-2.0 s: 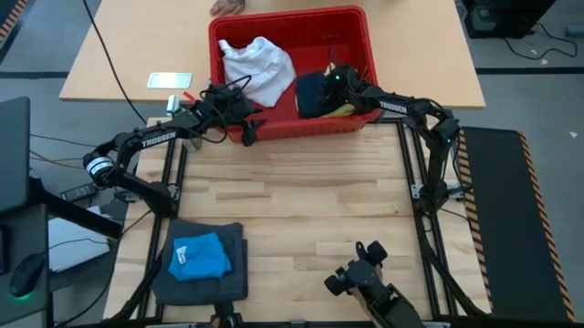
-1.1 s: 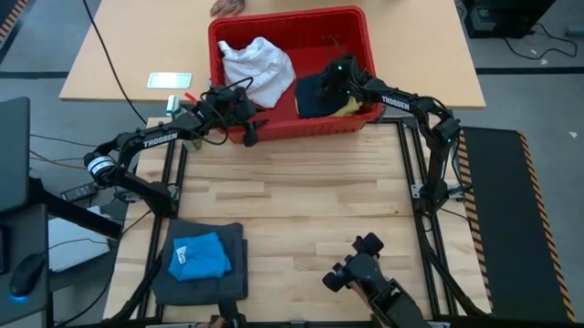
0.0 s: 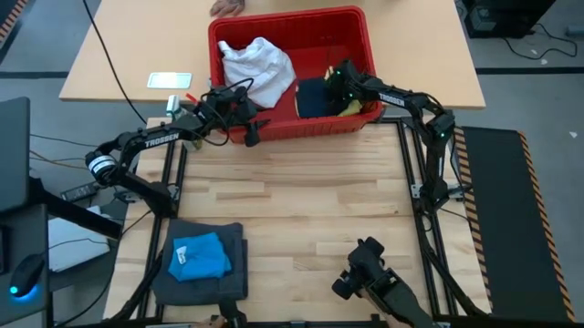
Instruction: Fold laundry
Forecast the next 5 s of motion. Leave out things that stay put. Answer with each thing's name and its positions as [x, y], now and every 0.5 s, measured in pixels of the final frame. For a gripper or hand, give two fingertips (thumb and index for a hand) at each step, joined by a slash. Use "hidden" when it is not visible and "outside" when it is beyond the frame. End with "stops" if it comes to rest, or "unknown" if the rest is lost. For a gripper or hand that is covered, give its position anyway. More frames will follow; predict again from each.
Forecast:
navy cloth: [322, 97] [325, 100] [328, 104] [330, 107] [328, 103] [330, 92] [331, 115] [327, 188] [332, 198] [338, 209] [338, 209]
hand on the right: [360, 292]/[380, 272] [364, 296]/[383, 277] [368, 301]/[386, 281] [370, 302]/[388, 283] [370, 300]/[389, 282] outside outside outside outside outside outside
robot's left gripper: [268, 112]/[271, 121] [268, 110]/[271, 120] [268, 111]/[271, 121] [268, 111]/[270, 120] [262, 100]/[267, 108] [264, 94]/[269, 103] [291, 123]/[293, 135] [304, 198]/[304, 209] [306, 235]/[308, 243] [307, 238]/[310, 246] [313, 214]/[316, 221]
robot's right gripper: [328, 102]/[334, 94] [337, 117]/[343, 110] [338, 115]/[344, 109] [335, 118]/[339, 113] [334, 108]/[334, 108] [337, 83]/[338, 82] [342, 105]/[342, 104] [335, 181]/[335, 181] [343, 217]/[345, 215] [351, 205]/[356, 200] [332, 202]/[336, 195]

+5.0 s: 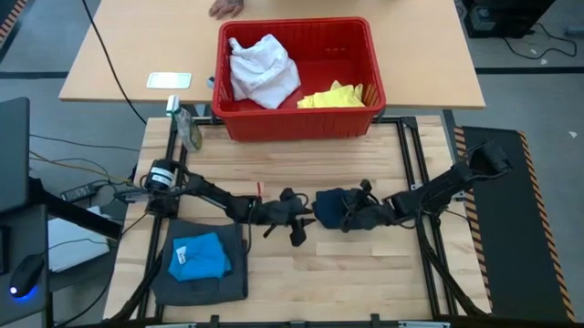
navy cloth: [338, 209] [339, 209] [341, 210] [339, 212] [337, 213] [337, 214] [336, 215] [333, 206] [324, 188] [332, 229] [333, 225]
robot's left gripper: [313, 214]/[316, 221] [316, 210]/[318, 217] [311, 218]/[312, 226] [293, 203]/[294, 211] [303, 204]/[304, 212] [316, 203]/[318, 210] [316, 208]/[316, 208] [317, 202]/[317, 202] [310, 194]/[310, 194] [311, 256]/[311, 256] [321, 234]/[321, 234]
robot's right gripper: [332, 202]/[336, 195] [327, 204]/[331, 196] [340, 201]/[344, 194] [342, 204]/[346, 197] [340, 200]/[344, 193] [333, 202]/[337, 194] [333, 205]/[334, 204] [333, 191]/[333, 191] [340, 180]/[340, 180] [339, 248]/[339, 248] [341, 230]/[341, 229]

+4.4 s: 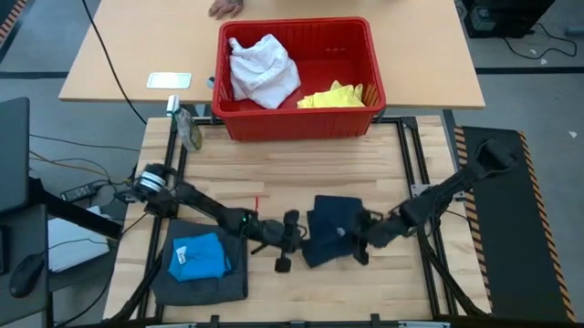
navy cloth: [332, 230] [333, 226] [333, 222] [334, 218] [333, 219] [327, 221] [321, 220] [315, 219] [313, 209] [311, 205] [318, 200]
robot's left gripper: [309, 249]/[309, 249] [316, 247]/[316, 247] [321, 205]/[321, 205] [318, 200]/[319, 206] [308, 214]/[311, 224] [300, 218]/[306, 229] [300, 207]/[306, 216] [301, 206]/[305, 211] [303, 201]/[304, 202] [299, 196]/[299, 196] [297, 202]/[297, 202]
robot's right gripper: [340, 241]/[340, 240] [339, 240]/[339, 239] [347, 207]/[349, 205] [348, 207]/[356, 198] [341, 217]/[352, 205] [336, 220]/[342, 212] [331, 216]/[332, 215] [324, 213]/[325, 213] [318, 207]/[318, 206] [315, 202]/[315, 201] [327, 196]/[328, 196]

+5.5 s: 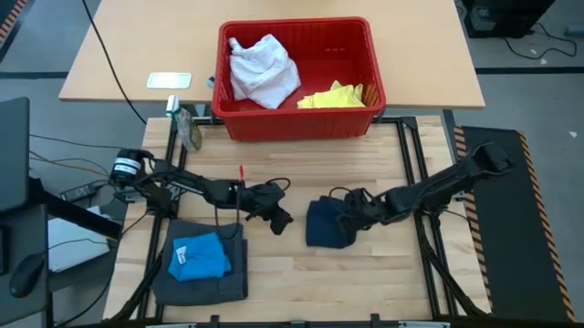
navy cloth: [329, 222] [327, 224] [336, 223] [336, 226] [335, 220] [329, 225] [323, 230] [304, 220] [286, 209] [259, 206] [212, 228]
robot's left gripper: [290, 216]/[293, 220] [294, 203]/[298, 208] [297, 191]/[302, 193] [304, 177]/[307, 179] [291, 187]/[296, 189] [257, 210]/[263, 214] [238, 207]/[245, 210] [238, 214]/[244, 217] [227, 198]/[234, 203] [230, 187]/[235, 194] [222, 170]/[226, 179]
robot's right gripper: [342, 220]/[342, 220] [337, 220]/[338, 219] [349, 216]/[350, 215] [341, 218]/[341, 217] [340, 209]/[346, 202] [338, 221]/[351, 210] [327, 226]/[333, 220] [316, 223]/[316, 223] [294, 211]/[294, 211] [267, 195]/[267, 195] [207, 215]/[207, 214]

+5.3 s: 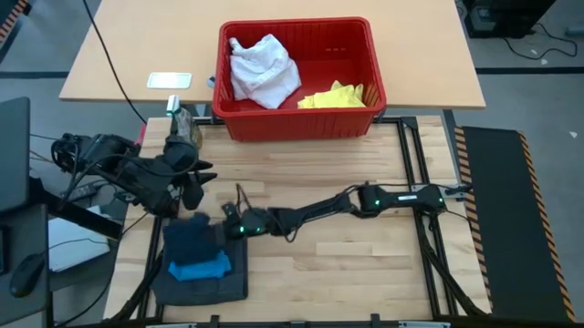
navy cloth: [193, 240] [199, 250] [201, 250] [200, 254] [200, 257] stops
folded bright blue cloth: [199, 257] [199, 257] [199, 257] [198, 261] [198, 266] stops
hand on the right: outside outside outside outside outside outside [327, 304]/[345, 289] [330, 312]/[348, 296] [327, 313]/[347, 297] [346, 278]/[365, 263] [355, 270]/[372, 255]
robot's left gripper: [215, 168]/[219, 176] [215, 174]/[220, 182] [214, 191]/[219, 199] [218, 225]/[223, 232] [216, 262]/[220, 266] [222, 243]/[228, 245] [227, 162]/[234, 162] [245, 86]/[253, 88] [262, 63]/[271, 67] [270, 63]/[278, 68] [262, 48]/[271, 54]
robot's right gripper: [196, 236]/[197, 236] [205, 249]/[207, 250] [211, 263]/[218, 260] [230, 224]/[239, 215] [248, 157]/[258, 150] [284, 88]/[292, 81] [299, 73]/[307, 67] [303, 85]/[310, 81] [300, 85]/[309, 81] [320, 68]/[329, 63] [337, 99]/[344, 93]

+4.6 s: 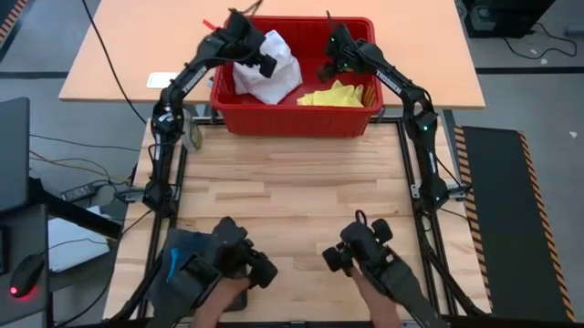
yellow cloth: [330, 97] [330, 97] [330, 97] [328, 86] [324, 72] [318, 77] [313, 98] [318, 130] [308, 193] [304, 227] [308, 241]
hand on the left: [250, 282]/[238, 267] [248, 280]/[237, 266] [246, 278]/[235, 264] [255, 297]/[243, 284] [267, 322]/[256, 311] outside outside outside outside outside outside
hand on the right: [350, 270]/[370, 254] [356, 270]/[372, 255] [361, 271]/[375, 256] [371, 282]/[388, 267] [384, 323]/[401, 309] outside outside outside outside outside outside
robot's left gripper: [267, 59]/[276, 65] [262, 49]/[271, 55] [258, 47]/[268, 52] [268, 50]/[277, 57] [288, 61]/[295, 72] [286, 60]/[291, 75] [294, 83]/[296, 101] [309, 169]/[312, 176] [301, 214]/[301, 215] [274, 266]/[275, 267] [277, 272]/[277, 275]
robot's right gripper: [327, 71]/[337, 66] [337, 103]/[343, 96] [336, 101]/[337, 101] [331, 76]/[331, 76] [327, 61]/[327, 61] [332, 75]/[332, 75] [332, 100]/[332, 100] [327, 173]/[327, 173] [323, 224]/[323, 224] [331, 270]/[331, 270] [329, 277]/[329, 277]

